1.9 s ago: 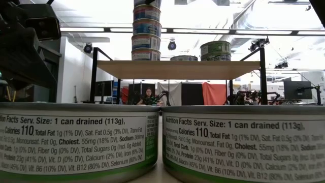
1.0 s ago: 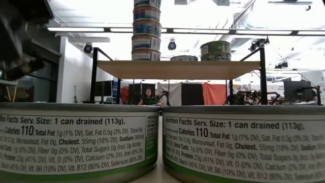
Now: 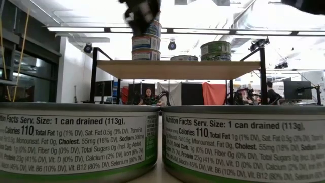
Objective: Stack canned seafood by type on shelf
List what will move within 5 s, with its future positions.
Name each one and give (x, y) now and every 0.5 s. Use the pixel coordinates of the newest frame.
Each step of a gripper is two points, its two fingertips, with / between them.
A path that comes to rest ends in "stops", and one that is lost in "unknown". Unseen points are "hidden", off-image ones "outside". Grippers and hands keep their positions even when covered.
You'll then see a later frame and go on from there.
green-label tuna can: (249, 144) (251, 144) (241, 141) (213, 132) (190, 125) (189, 125) (188, 125) (188, 122) (176, 110) (152, 99) (139, 99)
robot's left gripper: outside (231, 13)/(231, 13) (179, 68)/(179, 68) (149, 88)/(149, 88) (161, 73)/(161, 73) (159, 92)/(159, 92) (156, 94)/(156, 94) (160, 105)/(160, 105) (145, 118)/(145, 118) (143, 123)/(143, 123) (108, 109)/(108, 109)
robot's right gripper: outside/(313, 7) (245, 59)/(245, 59) (229, 115)/(229, 115) (202, 71)/(202, 71) (281, 101)/(281, 101) (222, 110)/(222, 110) (225, 126)/(225, 126) (221, 123)/(221, 123) (208, 99)/(208, 99) (186, 69)/(186, 69) (179, 20)/(179, 20)

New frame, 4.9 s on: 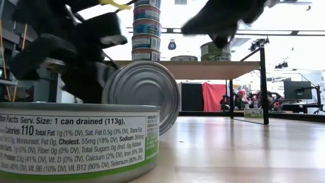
green-label tuna can: (142, 100) (126, 98) (133, 99) (140, 100) (135, 99) (135, 91) (163, 58) (185, 34) (183, 43) (182, 47) (181, 48)
robot's left gripper: (121, 117)/(121, 117) (65, 80)/(65, 80) (51, 45)/(51, 45) (59, 50)/(59, 50) (80, 43)/(80, 43) (89, 47)/(89, 47) (87, 53)/(87, 53) stops
robot's right gripper: (181, 36)/(181, 36) outside (171, 10)/(154, 30) (159, 70)/(143, 74) (150, 85)/(134, 85) (152, 76)/(144, 77) (186, 0)/outside (188, 32)/(187, 27) (186, 40)/(184, 35) (185, 45)/(184, 41) (183, 49)/(182, 45)

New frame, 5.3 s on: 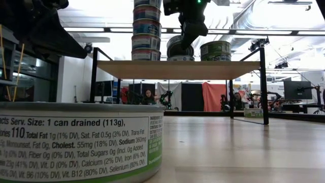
wooden shelf with black frame: (179, 76) (179, 76) (179, 76) (179, 76) (179, 76) (180, 76) (182, 76) (183, 76) (185, 76) stops
robot's left gripper: (86, 56)/(86, 56) (86, 56)/(86, 56) (86, 56)/(86, 56) (85, 55)/(85, 55) (73, 26)/(73, 26) (43, 90)/(43, 90) (51, 98)/(51, 98) (57, 103)/(57, 103) (55, 107)/(55, 107) (42, 107)/(42, 107) (22, 107)/(22, 107)
robot's right gripper: (183, 50)/(182, 46) (183, 50)/(182, 46) (180, 46)/(178, 43) (184, 45)/(181, 40) (189, 1)/(186, 16) (299, 65)/(293, 68) (267, 60)/(267, 61) (266, 56)/(266, 56) (288, 50)/(288, 50) stops

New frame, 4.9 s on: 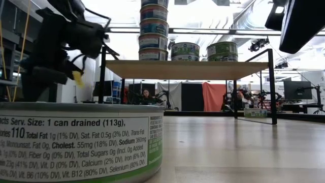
robot's left gripper: (27, 108)/(27, 108) (1, 111)/(1, 111) (22, 120)/(22, 120) (41, 63)/(41, 63) outside (36, 116)/(36, 116) (151, 109)/(151, 109) (149, 58)/(149, 58) (155, 83)/(155, 83) (154, 92)/(154, 92) (153, 97)/(153, 97)
robot's right gripper: (288, 50)/(288, 50) (288, 50)/(288, 50) outside (268, 8)/(268, 8) (259, 12)/(259, 12) outside outside (249, 83)/(249, 83) (219, 113)/(219, 113) (222, 112)/(222, 112) (209, 112)/(209, 112)

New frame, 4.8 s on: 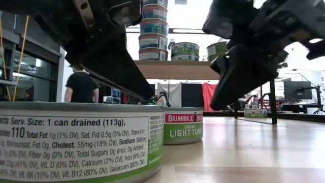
green-label tuna can: (77, 145) (77, 145) (74, 145) (66, 147) (63, 147) (63, 147) (63, 147) (63, 147) (60, 149) (55, 150) (48, 151)
green Bumble Bee tuna can: (170, 126) (172, 126) (167, 120) (164, 126) (154, 128) (152, 128) (150, 128) (147, 128) (142, 128) (138, 126) (129, 119)
robot's left gripper: (151, 98)/(151, 98) (153, 110)/(153, 110) (147, 118)/(147, 118) (138, 120)/(138, 120) (126, 94)/(126, 94) (120, 109)/(120, 109) (115, 115)/(115, 115) (110, 115)/(110, 115) (105, 100)/(105, 100) (112, 109)/(112, 109) (91, 114)/(91, 114)
robot's right gripper: (214, 109)/(214, 109) (206, 123)/(206, 123) (202, 116)/(202, 116) (187, 73)/(187, 73) (209, 95)/(209, 95) (201, 123)/(201, 123) (189, 114)/(189, 114) (197, 118)/(197, 118) (191, 118)/(191, 118) (187, 127)/(187, 127) (156, 69)/(156, 69)

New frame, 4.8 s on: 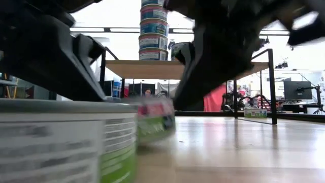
green-label tuna can: (50, 151) (44, 151) (39, 152) (36, 152) stops
green Bumble Bee tuna can: (135, 123) (121, 113) (107, 103) (101, 97) (108, 97) (115, 98) (132, 83) (156, 57) (179, 32) (211, 8) (193, 32)
robot's left gripper: (101, 113)/(101, 113) (88, 120)/(88, 120) (88, 121)/(88, 121) (92, 143)/(92, 143) (60, 118)/(60, 118) (41, 83)/(41, 83) (44, 93)/(44, 93) (44, 93)/(44, 93) (74, 94)/(74, 94) (115, 77)/(115, 77) (120, 79)/(120, 79)
robot's right gripper: (174, 107)/(174, 107) (140, 51)/(140, 51) (122, 36)/(122, 36) (118, 37)/(118, 37) (114, 6)/(114, 6) outside/(137, 3) (147, 56)/(122, 64) (136, 97)/(118, 94) (152, 5)/(146, 6) (206, 2)/outside (191, 31)/(189, 26)

